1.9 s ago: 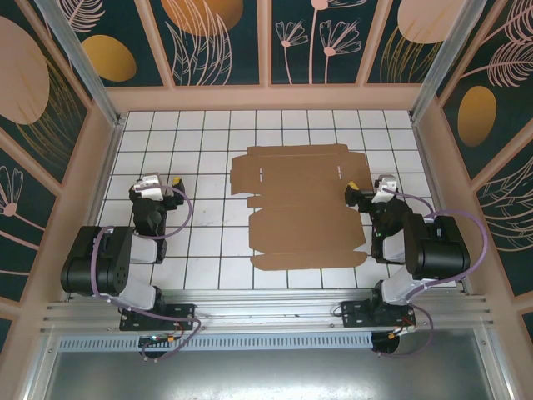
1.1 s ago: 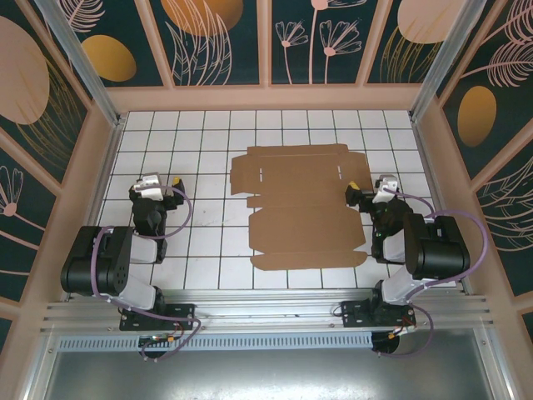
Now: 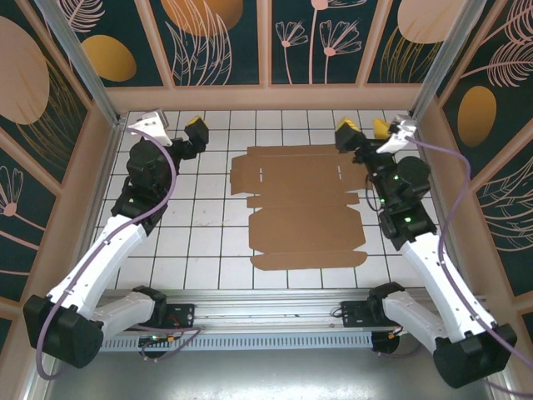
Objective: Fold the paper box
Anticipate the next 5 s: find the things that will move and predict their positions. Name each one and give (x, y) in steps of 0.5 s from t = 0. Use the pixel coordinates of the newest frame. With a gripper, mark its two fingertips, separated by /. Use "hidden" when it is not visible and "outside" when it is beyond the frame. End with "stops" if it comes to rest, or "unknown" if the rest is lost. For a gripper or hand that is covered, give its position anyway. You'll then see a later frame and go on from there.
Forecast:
brown cardboard box blank: (303, 205) (303, 205) (297, 205) (274, 208) (272, 208) (272, 208) (271, 206) stops
robot's left gripper: (166, 125)/(197, 118) (255, 177)/(265, 174) (274, 198)/(274, 198) (254, 207)/(255, 207) stops
robot's right gripper: (345, 119)/(373, 121) (330, 178)/(352, 189) (326, 202)/(343, 210) (312, 198)/(328, 208) (331, 187)/(335, 205) (330, 177)/(332, 194) (332, 173)/(331, 190) (328, 171)/(331, 189) (323, 166)/(325, 186) (333, 163)/(332, 177) (332, 165)/(332, 168)

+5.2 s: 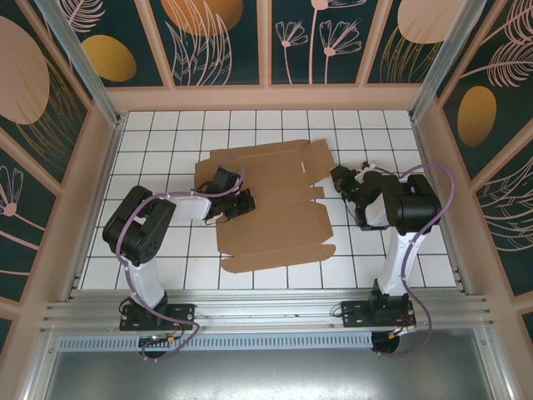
brown cardboard box blank: (270, 203) (297, 177) (369, 84) (328, 165) (300, 204) (298, 204) (287, 206) (277, 209) (268, 215) stops
robot's left gripper: (252, 205)/(253, 205) (244, 163)/(251, 161) (209, 158)/(219, 157) (175, 142)/(187, 138) (203, 148)/(215, 145) (250, 186)/(250, 185) (235, 208)/(236, 208) (225, 188)/(225, 188) (231, 175)/(231, 175) (240, 189)/(240, 189) (241, 188)/(241, 188)
robot's right gripper: (331, 168)/(331, 170) (356, 139)/(357, 139) (361, 38)/(361, 38) (258, 171)/(259, 170) (264, 166)/(279, 162) (320, 196)/(320, 196) (321, 201)/(321, 201) (288, 218)/(288, 218) (305, 168)/(316, 173) (322, 165)/(336, 171) (318, 170)/(323, 173)

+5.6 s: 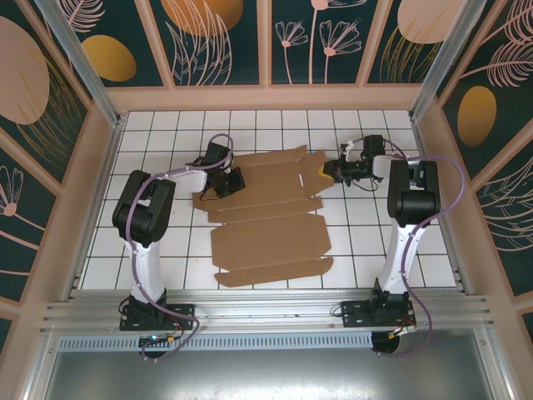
brown cardboard box blank: (266, 215) (264, 215) (263, 214) (262, 213) (263, 213) (266, 213) (267, 213) (267, 213) (265, 212) (269, 210) (274, 208)
robot's left gripper: (242, 187)/(242, 186) (241, 186)/(241, 186) (241, 186)/(241, 186) (241, 185)/(241, 185) (240, 185)/(241, 185) (244, 183)/(246, 182) (223, 158)/(231, 154) (184, 191)/(197, 184) (190, 197)/(201, 193) (205, 186)/(206, 186) (212, 181)/(217, 178)
robot's right gripper: (318, 172)/(319, 173) (300, 172)/(306, 176) (289, 169)/(298, 170) (279, 171)/(290, 172) (286, 167)/(300, 168) (298, 133)/(309, 134) (275, 170)/(276, 170) (267, 183)/(267, 183) (266, 184)/(266, 184) (268, 180)/(268, 180) (269, 180)/(269, 180)

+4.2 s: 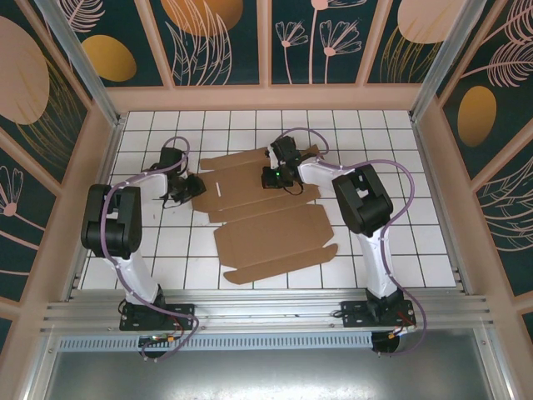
brown cardboard box blank: (265, 212) (271, 209) (275, 208) (276, 208) (277, 208) (278, 208) (279, 208) (278, 207) (272, 200) (252, 187) (248, 188)
robot's left gripper: (195, 194)/(202, 190) (210, 181)/(210, 181) (216, 180)/(222, 176) (229, 178)/(234, 174) (233, 177)/(240, 172) (228, 171)/(240, 165) (221, 142)/(232, 138) (259, 194)/(259, 194) (256, 183)/(256, 183) (251, 169)/(251, 169) (250, 172)/(250, 172)
robot's right gripper: (265, 183)/(265, 183) (269, 180)/(269, 180) (269, 179)/(269, 179) (269, 179)/(269, 179) (270, 179)/(270, 179) (274, 180)/(275, 180) (284, 174)/(286, 175) (301, 163)/(301, 163) (307, 172)/(307, 172) (285, 201)/(286, 201) (293, 161)/(306, 163)

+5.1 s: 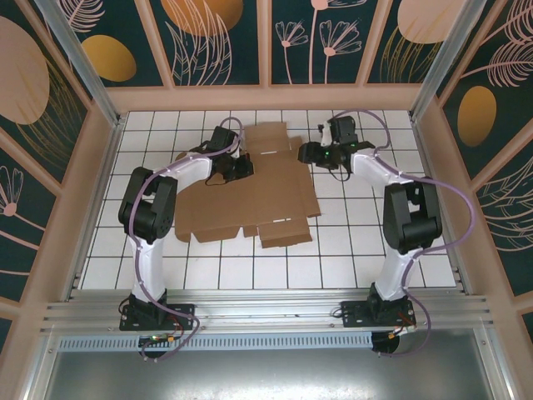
robot's left gripper: (251, 172)/(251, 172) (250, 184)/(250, 183) (250, 183)/(250, 183) (250, 183)/(250, 183) (249, 182)/(249, 182) (248, 182)/(248, 182) (248, 182)/(248, 182) (248, 182)/(248, 182) (246, 181)/(246, 181) stops
robot's right gripper: (300, 156)/(314, 160) (299, 172)/(315, 175) (297, 176)/(307, 177) (303, 188)/(312, 189) (309, 218)/(309, 218) (307, 217)/(307, 217) (303, 167)/(315, 169) (303, 179)/(315, 180) (298, 181)/(304, 181) (288, 178)/(293, 178) (284, 180)/(291, 179)

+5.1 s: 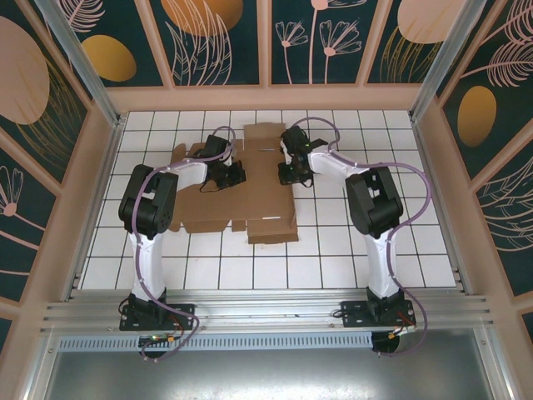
brown cardboard box blank: (239, 184) (238, 184) (237, 183) (238, 183) (238, 187) (236, 193) (233, 197) (229, 203) (228, 208) (226, 217) (232, 208)
robot's left gripper: (244, 180)/(244, 180) (244, 179)/(244, 179) (243, 179)/(243, 179) (243, 179)/(244, 178) (246, 176)/(247, 176) (259, 145)/(259, 145) (267, 150)/(267, 150) (269, 146)/(270, 146) (239, 143)/(239, 143) (222, 127)/(222, 127) (220, 130)/(220, 130)
robot's right gripper: (284, 181)/(291, 180) (281, 184)/(289, 180) (275, 180)/(288, 178) (280, 181)/(287, 181) (291, 184)/(294, 184) (290, 182)/(291, 182) (288, 183)/(289, 183) (282, 187)/(282, 187) (278, 189)/(279, 188) (272, 193)/(273, 192) (280, 188)/(281, 187)

